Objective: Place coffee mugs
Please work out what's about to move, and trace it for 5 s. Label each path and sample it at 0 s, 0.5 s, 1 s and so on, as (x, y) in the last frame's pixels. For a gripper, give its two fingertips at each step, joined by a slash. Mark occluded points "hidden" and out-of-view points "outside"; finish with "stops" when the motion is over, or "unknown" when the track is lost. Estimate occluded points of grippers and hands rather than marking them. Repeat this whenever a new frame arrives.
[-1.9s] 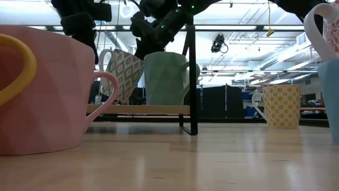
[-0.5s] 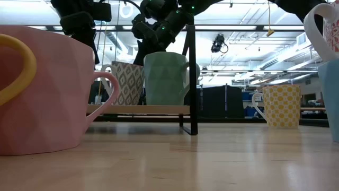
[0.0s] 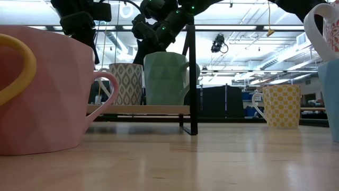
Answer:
grey diamond-patterned mug: (124, 85) (124, 85) (125, 85) (126, 85) (126, 85) (126, 85) (129, 85) (132, 85) stops
robot's left gripper: (98, 62)/(98, 62) (98, 62)/(98, 62) (97, 63)/(97, 62) (101, 61)/(101, 60) (105, 59)/(106, 58) (108, 68)/(109, 68) (113, 76)/(114, 76) (122, 72)/(124, 70) (110, 66)/(110, 64) (101, 49)/(100, 44) (97, 43)/(95, 35)
robot's right gripper: (133, 69)/(136, 72) (133, 69)/(136, 72) (140, 53)/(143, 57) (172, 34)/(173, 39) (209, 25)/(209, 30) (231, 22)/(231, 28) (231, 20)/(230, 27) (230, 20)/(230, 27) (233, 22)/(233, 28) (261, 40)/(262, 44) (281, 61)/(283, 62)

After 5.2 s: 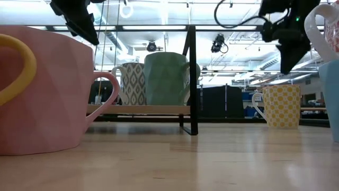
yellow polka-dot mug: (279, 106) (279, 106) (279, 106) (268, 99) (242, 62) (210, 7) (181, 9) (168, 11) (153, 1) (131, 16) (122, 27)
robot's left gripper: (97, 43)/(96, 36) (99, 42)/(97, 35) (99, 42)/(97, 35) (102, 40)/(101, 32) (134, 6)/outside outside outside outside outside (110, 7)/outside (106, 2)/outside
robot's right gripper: (282, 73)/(285, 73) (278, 85)/(282, 85) (281, 99)/(284, 100) (272, 100)/(273, 100) (242, 59)/(243, 60) (212, 12)/(212, 14) (181, 14)/(181, 16) (172, 19)/(173, 21) outside/(159, 1) (132, 20)/(133, 21) (128, 32)/(128, 34)

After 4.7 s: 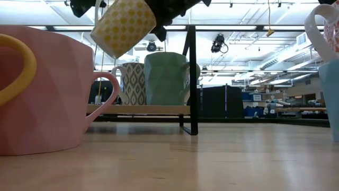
yellow polka-dot mug: (123, 27) (121, 28) (122, 29) (123, 30) (123, 30) (123, 30) (122, 31) (112, 38) (101, 47) (96, 58) (97, 73)
robot's left gripper: (106, 6)/outside (109, 3)/outside (117, 4)/outside (117, 12)/(114, 3) (116, 10)/(115, 4) (116, 10)/(115, 5) (115, 10)/(114, 6) (110, 6)/(109, 2) (93, 12)/(92, 8) (90, 44)/(91, 42) (94, 57)/(96, 55)
robot's right gripper: (129, 29)/(129, 30) (128, 32)/(128, 34) (129, 34)/(130, 36) (130, 35)/(130, 36) (130, 34)/(130, 36) (130, 34)/(131, 37) (129, 31)/(130, 36) (135, 15)/(137, 25) outside/(159, 5) outside/(166, 3) outside/(166, 3)

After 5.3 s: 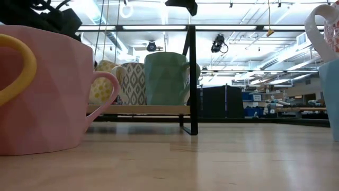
robot's left gripper: (94, 63)/(96, 62) (93, 67)/(95, 65) (89, 72)/(90, 70) (82, 79)/(83, 77) (82, 72)/(83, 69) (80, 73)/(81, 71) (80, 74)/(81, 70) (80, 60)/(80, 53) (93, 3)/outside outside outside
robot's right gripper: outside/(166, 3) outside/(166, 3) outside/(166, 3) outside/(166, 3) outside/(166, 3) outside/(166, 3) outside/(166, 3) outside/(166, 3) (174, 5)/(175, 14) (179, 5)/(179, 15) (179, 5)/(179, 14)

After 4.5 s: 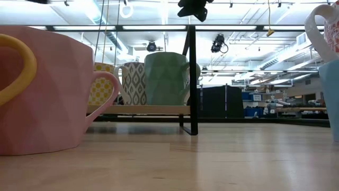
pink faceted mug: (47, 90) (47, 90) (47, 90) (47, 90) (51, 88) (72, 76) (96, 61) (112, 62) (117, 67) (116, 73) (116, 76)
robot's left gripper: outside outside outside/(25, 50) outside/(17, 64) (9, 72)/(18, 70) (51, 79)/(53, 78) (90, 56)/(90, 54) (108, 59)/(108, 58) (110, 61)/(110, 60) (110, 63)/(111, 63) (108, 67)/(109, 67)

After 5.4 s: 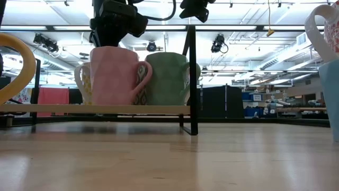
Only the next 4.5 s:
plain yellow mug: (10, 69) (10, 69) (10, 69) (10, 69) (10, 69) (10, 69) (10, 69) (14, 72) (20, 76) (15, 46)
robot's left gripper: (108, 68)/(109, 67) (107, 68)/(109, 67) (106, 61)/(108, 58) (91, 31)/(94, 24) outside outside outside outside outside outside
robot's right gripper: (181, 7)/(181, 16) (181, 7)/(181, 16) (181, 7)/(181, 16) (181, 7)/(181, 16) (181, 7)/(181, 16) (181, 7)/(181, 16) (181, 7)/(181, 16) outside/(205, 2) outside/(250, 7) (270, 16)/(264, 27)

